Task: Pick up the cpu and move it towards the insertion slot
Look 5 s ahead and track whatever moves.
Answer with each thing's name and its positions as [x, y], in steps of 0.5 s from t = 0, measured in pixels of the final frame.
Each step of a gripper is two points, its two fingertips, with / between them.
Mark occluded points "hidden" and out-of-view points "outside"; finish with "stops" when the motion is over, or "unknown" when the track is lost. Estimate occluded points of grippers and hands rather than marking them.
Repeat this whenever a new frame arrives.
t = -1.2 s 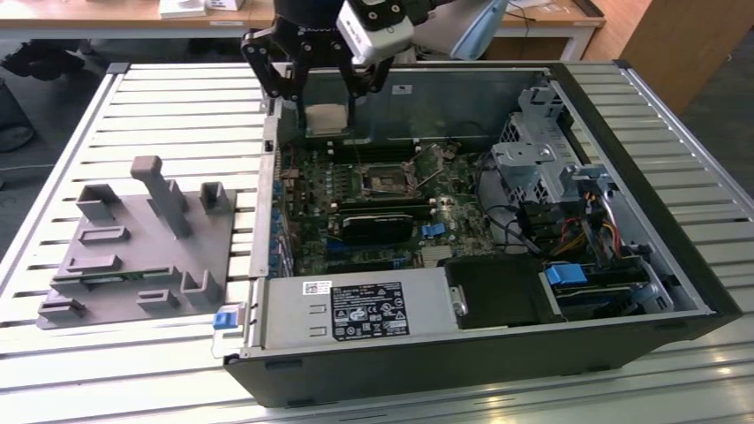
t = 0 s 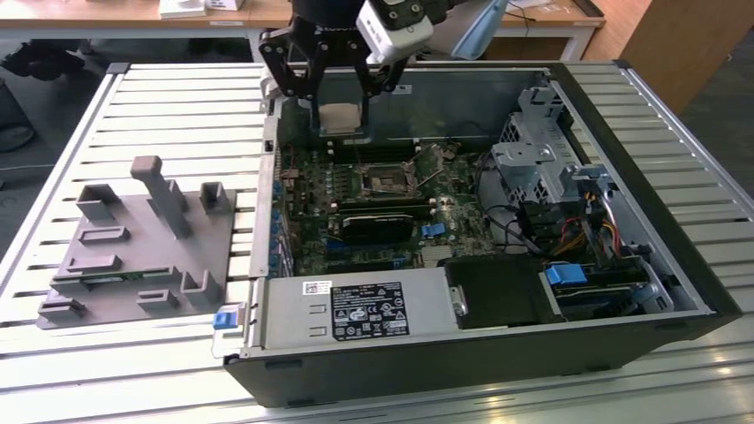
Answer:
square silver CPU: [339, 117] [345, 117] [351, 117] [358, 116] [363, 114] [366, 110] [368, 106] [371, 103] [373, 98] [376, 92] [381, 88]
gripper: [360, 120]/[319, 122] [366, 119]/[325, 121] [371, 119]/[330, 121] [377, 119]/[337, 121] [384, 118]/[343, 120] [388, 116]/[348, 118] [390, 112]/[350, 114] [390, 107]/[352, 109] [391, 99]/[353, 101] [394, 94]/[356, 96] [398, 90]/[361, 92]

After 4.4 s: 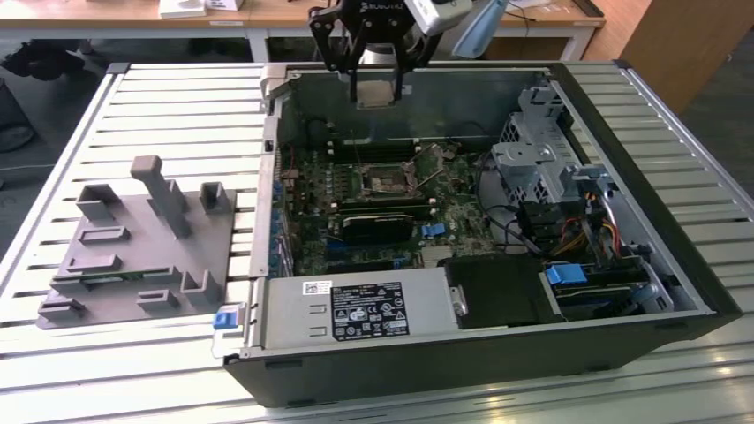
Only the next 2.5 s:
square silver CPU: [375, 93] [380, 89] [385, 86] [391, 85] [395, 84] [398, 82]
gripper: [393, 95]/[355, 97] [397, 91]/[360, 92] [402, 88]/[366, 90] [408, 87]/[373, 88] stops

